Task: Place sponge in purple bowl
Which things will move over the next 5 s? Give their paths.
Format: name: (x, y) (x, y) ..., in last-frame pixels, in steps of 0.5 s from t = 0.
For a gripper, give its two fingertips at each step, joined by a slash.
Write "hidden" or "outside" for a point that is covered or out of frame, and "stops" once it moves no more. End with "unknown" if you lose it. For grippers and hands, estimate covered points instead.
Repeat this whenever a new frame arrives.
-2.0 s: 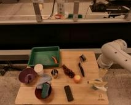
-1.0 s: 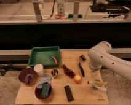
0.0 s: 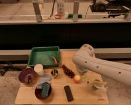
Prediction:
robot's right gripper: (85, 79)/(78, 65) (80, 79)/(72, 65) (76, 77)/(68, 64) (74, 75)/(65, 63) (75, 71)/(70, 64) (74, 72)/(67, 62) (79, 73)/(70, 62) (71, 77)/(61, 67) (57, 82)/(44, 74) (52, 87)/(36, 81) (53, 87)/(38, 85)

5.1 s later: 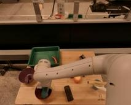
teal and blue sponge: (45, 90) (45, 90) (45, 90) (45, 91) (45, 91) (45, 91) (44, 91) (44, 90) (43, 88) (44, 85) (44, 82)
robot's right gripper: (53, 87)/(38, 85) (53, 87)/(40, 85) (53, 87)/(41, 86) (53, 87)/(41, 86) (52, 87)/(43, 86) (52, 87)/(43, 86) (50, 86)/(45, 86) (48, 85)/(47, 85) (48, 82)/(47, 82) (50, 79)/(49, 78) (51, 75)/(50, 75)

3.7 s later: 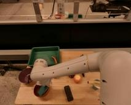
teal and blue sponge: (43, 89) (43, 87) (44, 84) (44, 81) (44, 78) (45, 75) (45, 72) (45, 69) (45, 66) (40, 65) (32, 66)
red bowl: (41, 89) (42, 89) (43, 90) (44, 90) (44, 90) (45, 90) (46, 90) (46, 90) stops
robot's right gripper: (48, 85)/(47, 84) (49, 80)/(48, 80) (51, 78)/(50, 77) (51, 74)/(50, 74) (50, 72)/(49, 72) (50, 70)/(49, 69) (50, 68)/(50, 67) (51, 65)/(50, 64) (52, 63)/(51, 62) (50, 62)/(49, 61) (40, 62)/(40, 62)

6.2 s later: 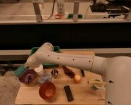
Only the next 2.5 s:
teal and blue sponge: (21, 71) (23, 72) (25, 73) (27, 74) stops
robot's right gripper: (29, 66)/(28, 66) (29, 68)/(25, 66) (34, 70)/(20, 64) (34, 70)/(20, 63) stops

